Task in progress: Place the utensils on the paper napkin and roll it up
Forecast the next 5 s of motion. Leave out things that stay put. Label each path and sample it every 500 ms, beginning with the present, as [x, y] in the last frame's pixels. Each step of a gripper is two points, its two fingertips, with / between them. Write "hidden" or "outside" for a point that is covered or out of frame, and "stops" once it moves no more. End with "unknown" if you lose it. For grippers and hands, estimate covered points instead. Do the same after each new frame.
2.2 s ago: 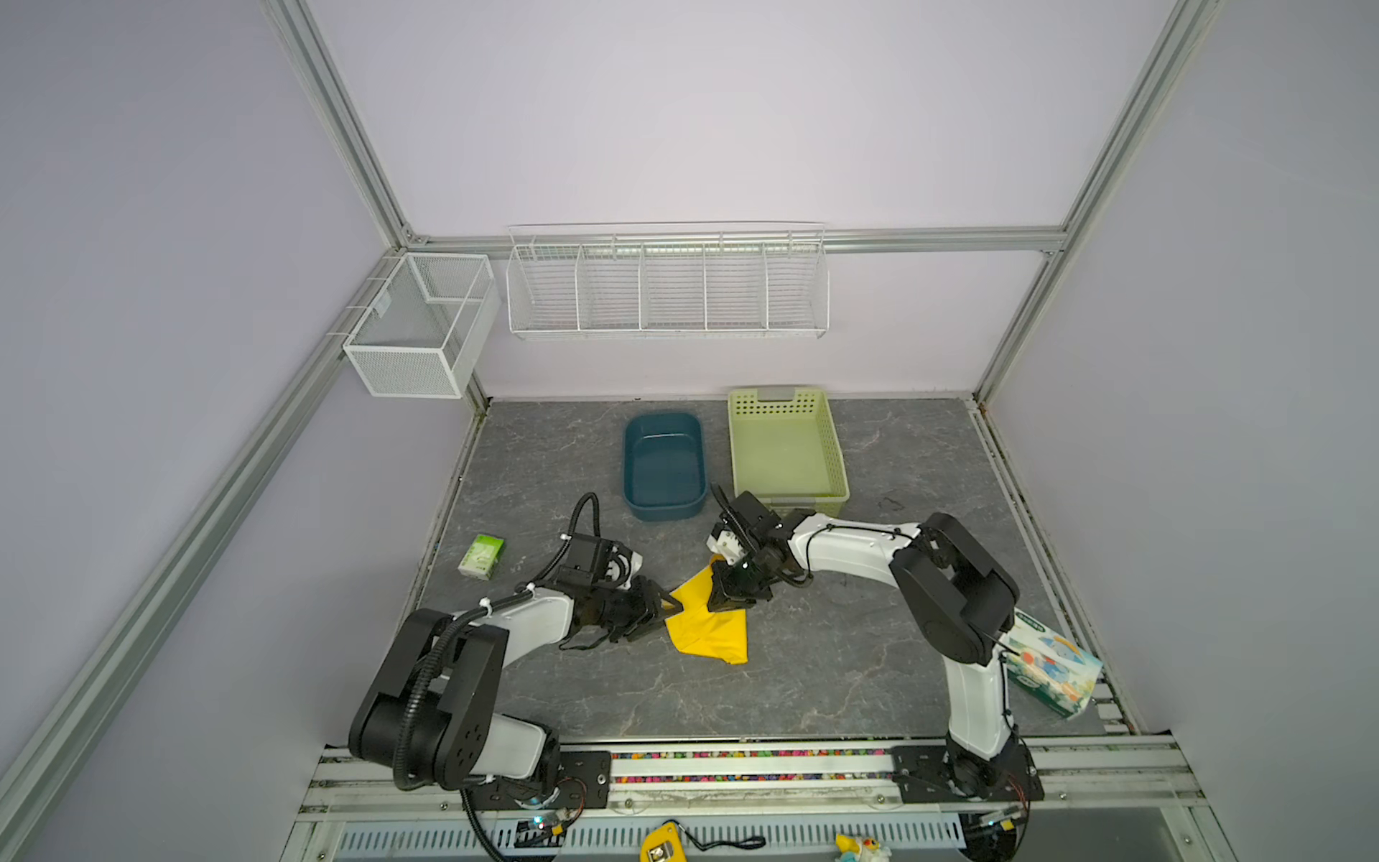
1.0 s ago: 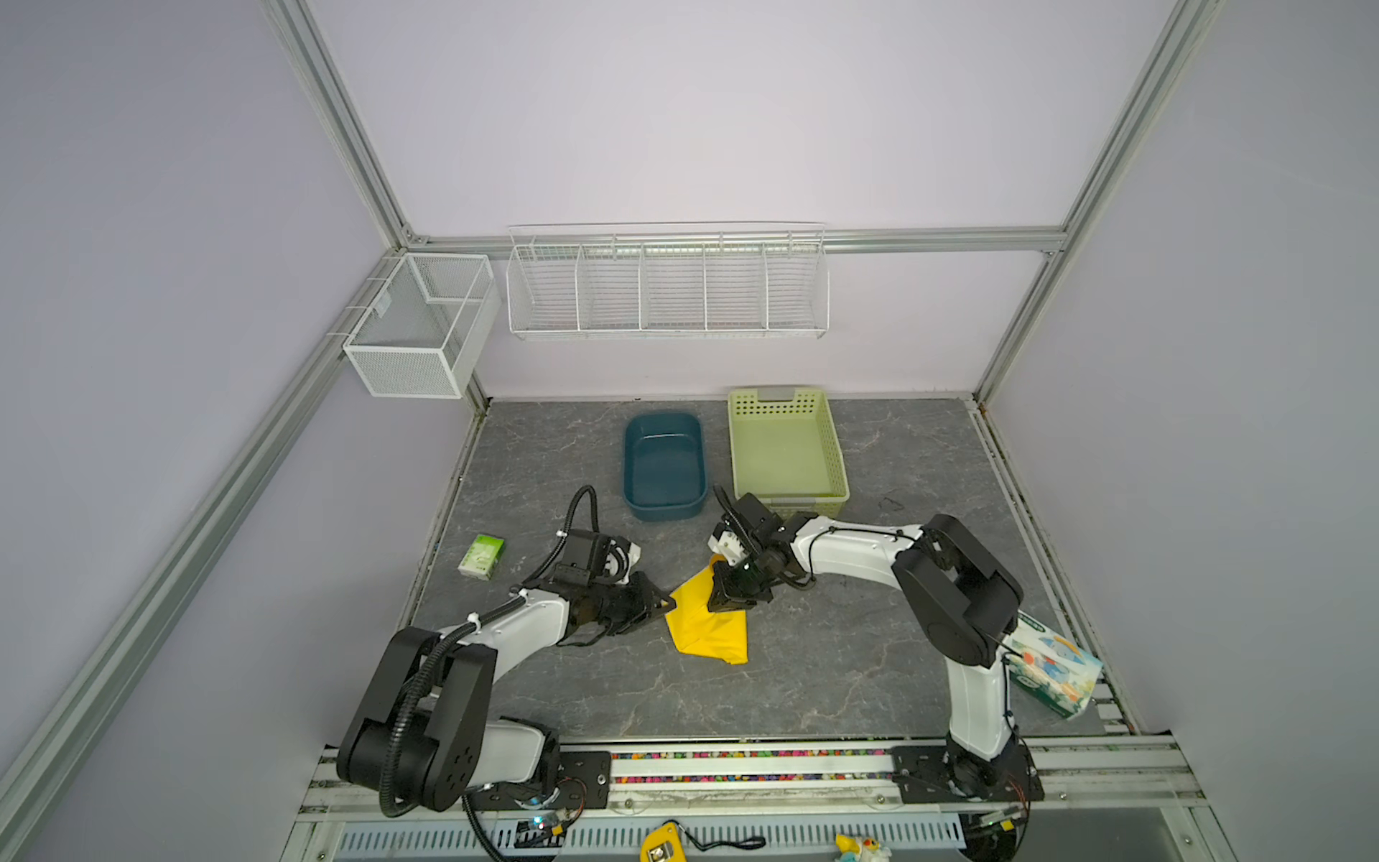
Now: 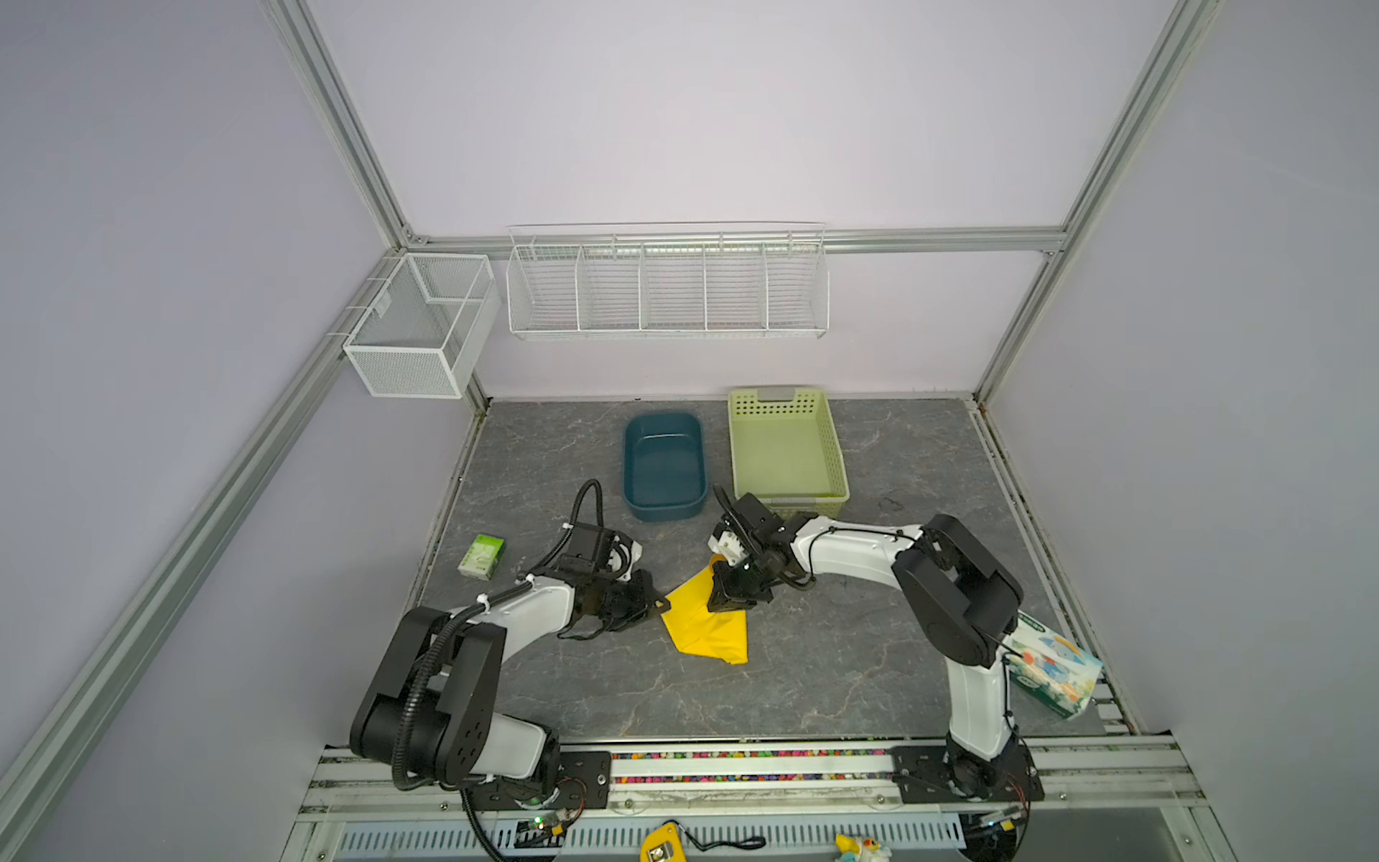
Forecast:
yellow paper napkin: [711, 616] [715, 616] [719, 615] [722, 611] [723, 609] [727, 605] [730, 603] [732, 598] [735, 588] stops
left gripper: [670, 606]/[666, 610] [694, 606]/[689, 610] [711, 609]/[704, 613] [713, 614]/[707, 618] [715, 611]/[709, 616] [726, 595]/[720, 601] [739, 595]/[732, 601] [746, 592]/[740, 598] [748, 579]/[742, 586] stops
right gripper: [709, 606]/[715, 610] [709, 606]/[715, 610] [710, 605]/[716, 609] [718, 610]/[724, 615] [730, 629]/[737, 634] [729, 629]/[735, 635] [730, 631]/[736, 637] [737, 630]/[744, 638] [755, 621]/[762, 629] stops

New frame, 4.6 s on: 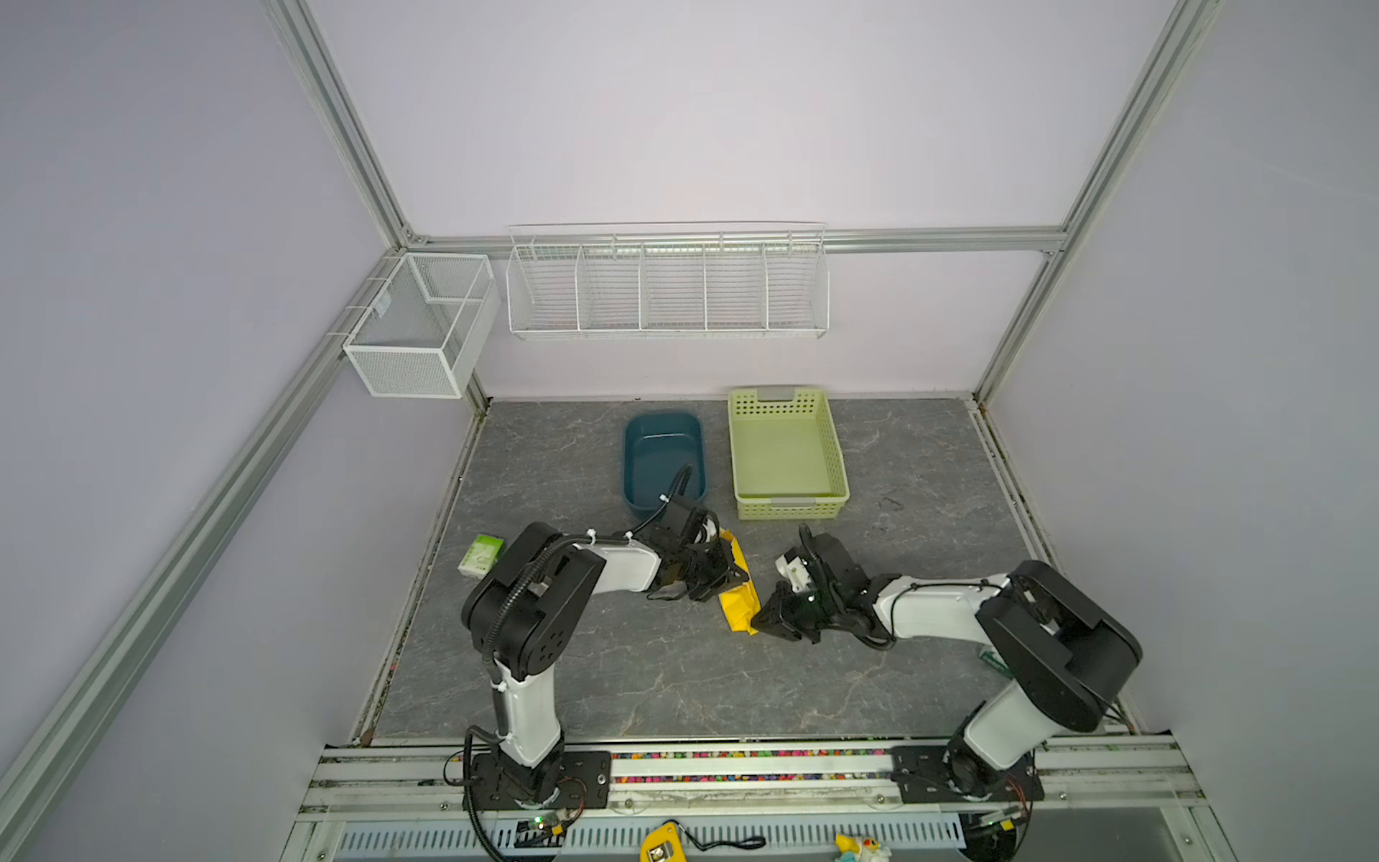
yellow paper napkin: [735, 584] [735, 584] [733, 584] [739, 584] [747, 583] [752, 582] [733, 590] [737, 584] [752, 578] [762, 580] [770, 590]
orange plastic spoon: [733, 575] [733, 574] [731, 573] [739, 572] [749, 571] [752, 569] hidden hidden [754, 565] [765, 567] [774, 579]
left gripper: [750, 575]/[743, 582] [748, 574]/[742, 580] [745, 573]/[739, 580] [751, 567]/[745, 573] [760, 570]/[752, 577] [769, 573]/[760, 580] [748, 575]/[737, 584] [745, 560]/[737, 569] [761, 557]/[752, 565] [774, 572]/[765, 580] [784, 586]/[776, 592]
right gripper: [750, 621]/[758, 629] [744, 618]/[752, 626] [739, 618]/[747, 626] [738, 618]/[745, 627] [739, 620]/[747, 627] [749, 621]/[757, 629] [763, 618]/[771, 627] [761, 618]/[769, 625] [749, 614]/[756, 623] [753, 610]/[761, 619] [777, 590]/[786, 601]

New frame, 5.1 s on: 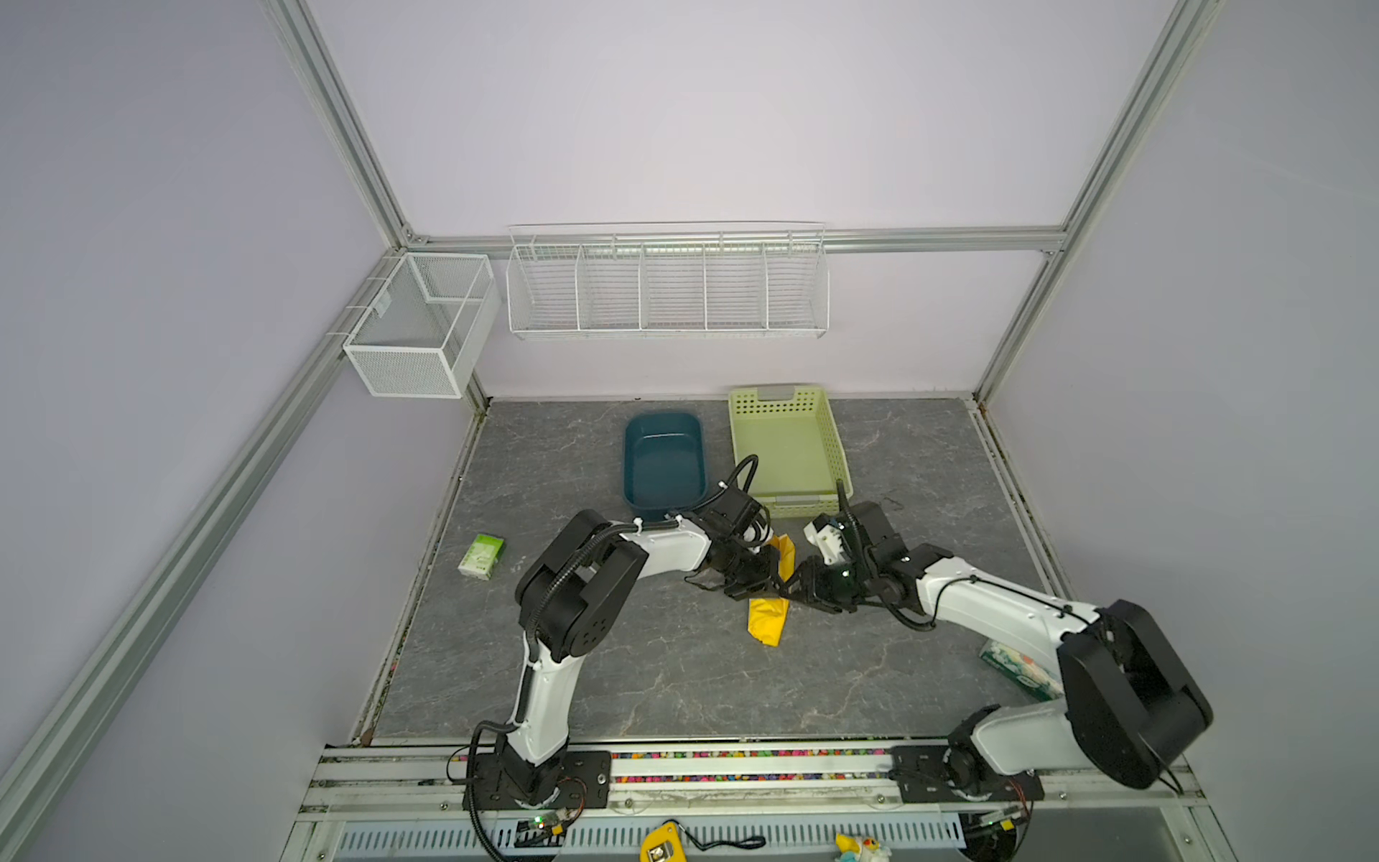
yellow paper napkin: [771, 593] [769, 608] [769, 612] [779, 612] stops
left gripper: [786, 588]/[778, 595] [786, 603]/[778, 610] [789, 608]/[780, 614] [804, 615]/[796, 621] [807, 624]/[798, 629] [811, 621]/[802, 627] [816, 621]/[805, 627] [814, 620]/[803, 625] [809, 616]/[800, 622] [801, 612]/[793, 619] [794, 609]/[785, 616]
right gripper: [782, 586]/[791, 597] [791, 584]/[799, 595] [784, 584]/[793, 593] [784, 584]/[793, 593] [785, 584]/[794, 593] [794, 585]/[803, 594] [812, 596]/[824, 608] [803, 628]/[818, 642] stops

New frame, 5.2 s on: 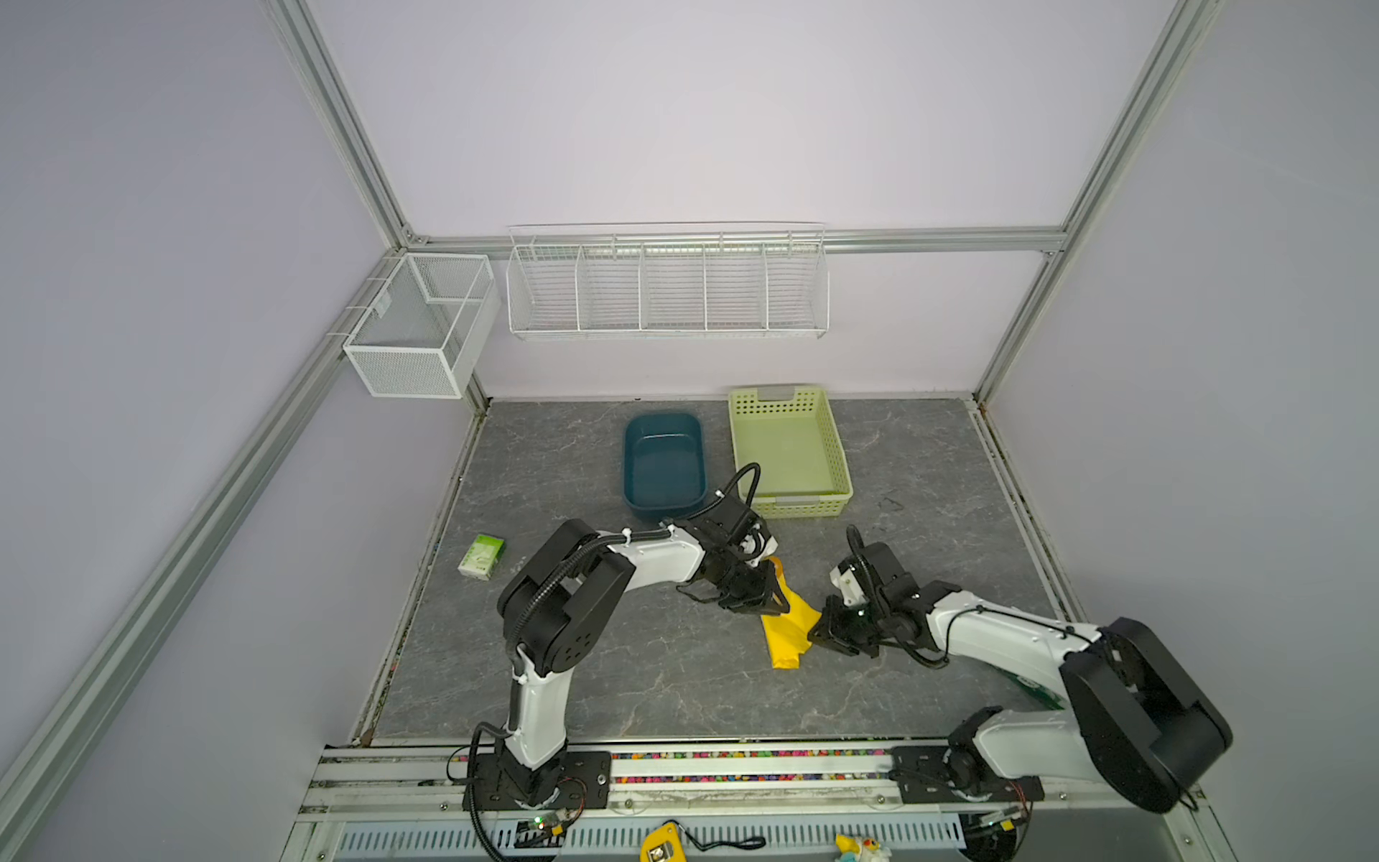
yellow paper napkin: [786, 618] [783, 618] [780, 620] [780, 622] [781, 623] [778, 622] [773, 618] [771, 604] [775, 569] [787, 525] [792, 508]
orange plastic spoon: [778, 603] [778, 603] [777, 605] hidden hidden hidden [769, 603] [768, 592] [770, 557] [780, 510] [786, 493]
left gripper: [791, 608]/[782, 614] [791, 609]/[782, 614] [788, 607]/[780, 613] [785, 609]/[777, 616] [786, 613]/[777, 618] [785, 614]/[777, 618] [779, 597]/[771, 603] [768, 582]/[761, 588] [765, 563]/[759, 569] [775, 531]/[770, 537] [785, 517]/[781, 524]
right gripper: [808, 634]/[814, 640] [791, 639]/[797, 646] [780, 653]/[788, 659] [783, 661]/[791, 667] [783, 638]/[792, 646] [777, 628]/[786, 635] [776, 633]/[783, 639] [778, 624]/[784, 630] [779, 594]/[786, 601] [788, 555]/[793, 563] [792, 541]/[797, 550]

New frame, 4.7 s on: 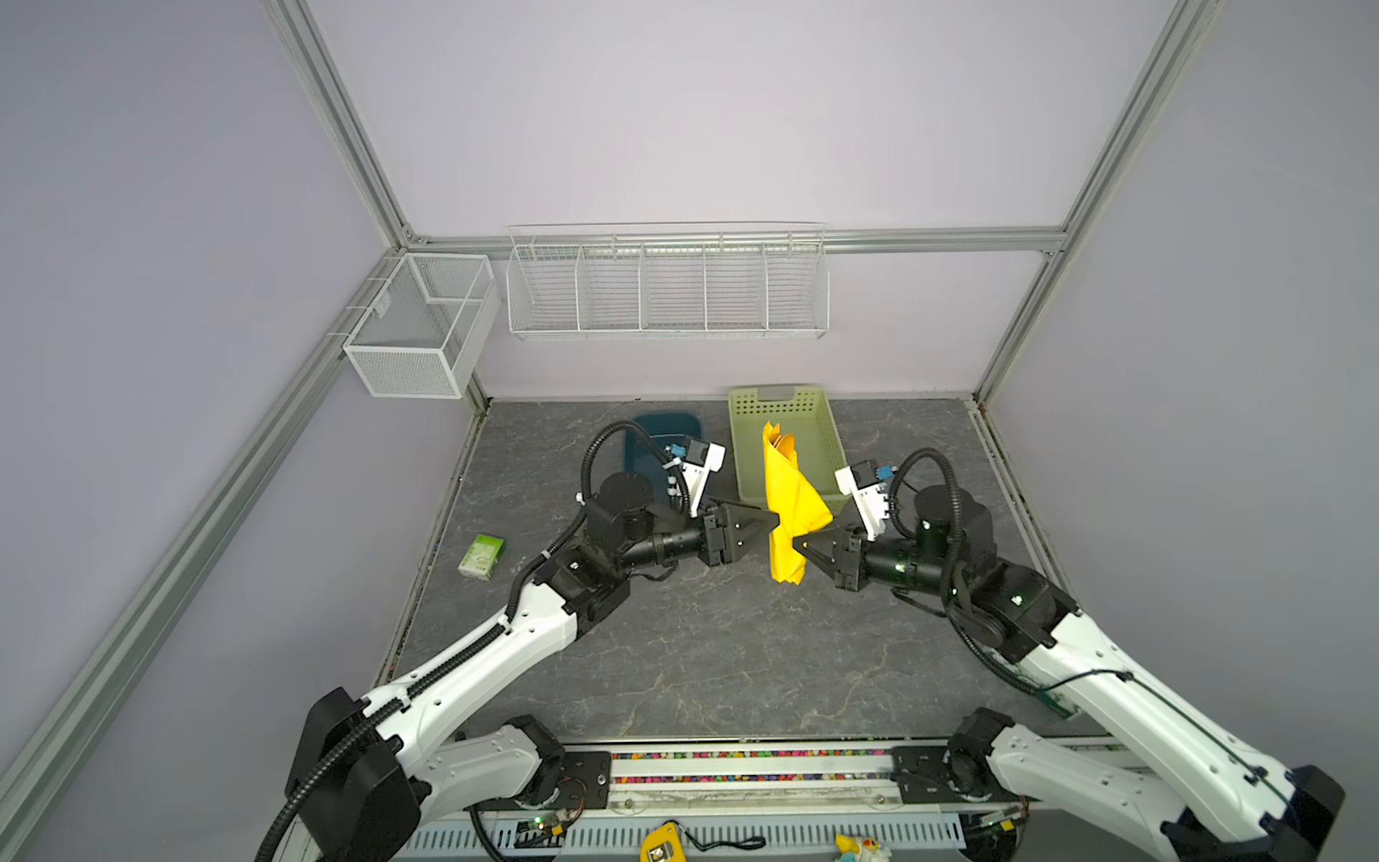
left gripper: [780, 517]/[776, 524] [789, 517]/[785, 524] [798, 517]/[793, 524] [796, 512]/[792, 518] [800, 516]/[796, 522] [800, 514]/[796, 520] [801, 515]/[797, 521] [796, 500]/[792, 506] [790, 485]/[786, 493] [797, 488]/[793, 497] [805, 487]/[800, 494]
right gripper: [793, 539]/[797, 547] [792, 543]/[797, 551] [791, 547]/[797, 555] [820, 539]/[818, 553] [826, 518]/[809, 538] [829, 525]/[825, 536] [836, 526]/[835, 535] [845, 510]/[839, 521] [833, 500]/[823, 512] [811, 498]/[800, 509] [804, 496]/[792, 509]

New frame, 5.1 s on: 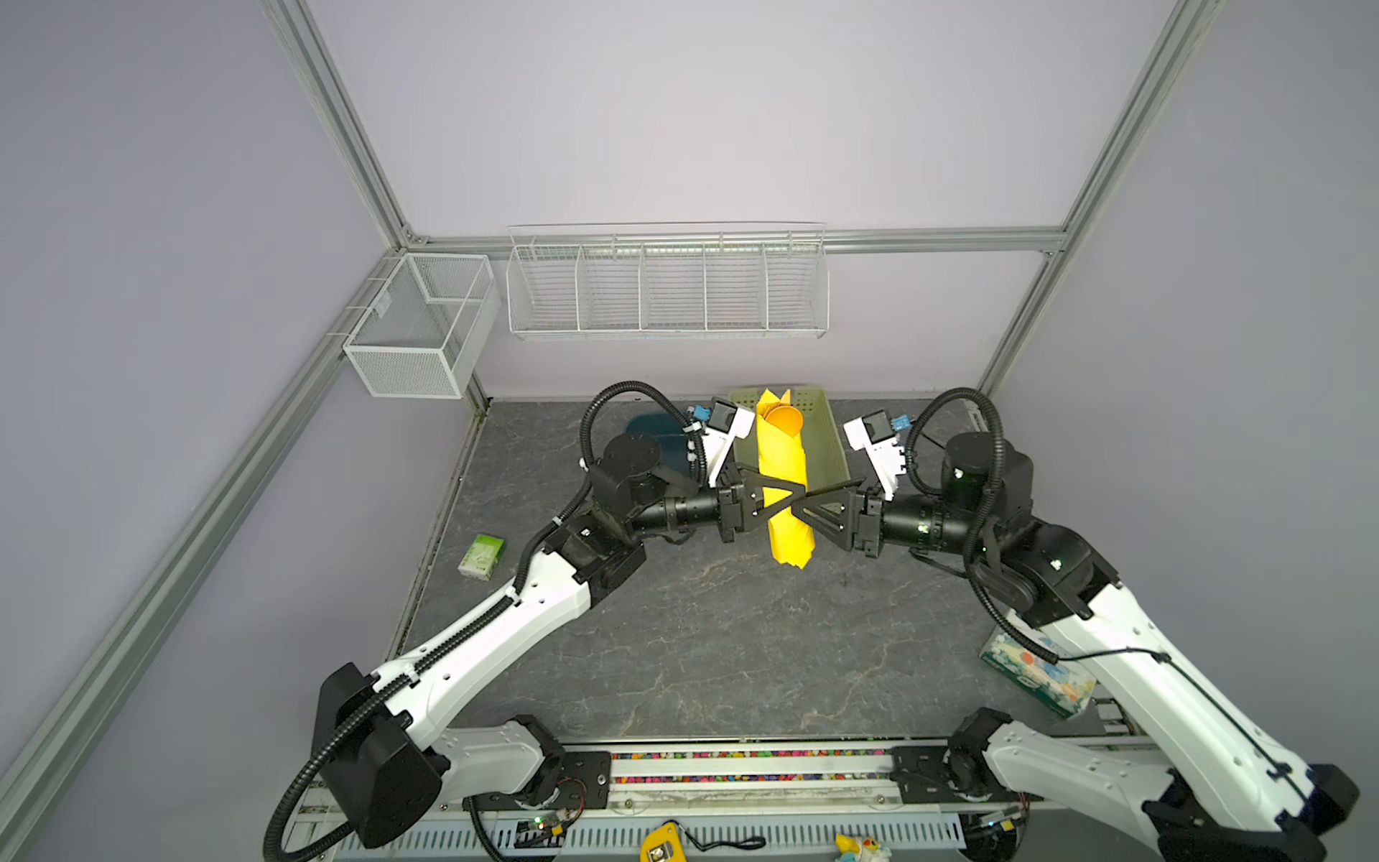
yellow paper napkin: [784, 481] [786, 478] [789, 476] [791, 470] [793, 470] [793, 468] [793, 466] [807, 467] stops
orange plastic spoon: [789, 470] [791, 468] [793, 465] [796, 459] [797, 459] [797, 456] [796, 453] [809, 454] stops
left gripper: [806, 487]/[802, 493] [808, 485]/[804, 491] [808, 481]/[804, 489] [813, 477]/[809, 485] [816, 478]/[812, 485] [817, 475]/[812, 481] [815, 472]/[811, 481] [781, 451]/[792, 474] [789, 470]/[799, 489] stops

